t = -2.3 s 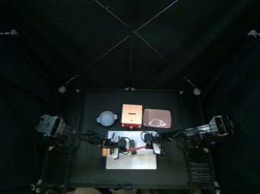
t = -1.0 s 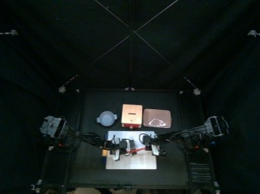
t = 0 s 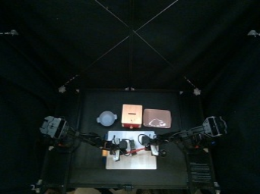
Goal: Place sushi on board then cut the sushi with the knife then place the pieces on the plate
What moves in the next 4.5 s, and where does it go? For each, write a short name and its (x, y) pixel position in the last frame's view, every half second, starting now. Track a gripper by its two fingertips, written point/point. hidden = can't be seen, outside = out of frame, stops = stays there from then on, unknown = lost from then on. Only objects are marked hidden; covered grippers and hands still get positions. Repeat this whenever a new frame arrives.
left gripper: (127, 153)/(127, 152) (127, 153)/(127, 152) (126, 153)/(126, 152) (127, 153)/(127, 152) (127, 154)/(127, 152) (127, 154)/(127, 153) (127, 155)/(127, 153) (127, 154)/(127, 152) (128, 154)/(128, 151) (130, 156)/(131, 146)

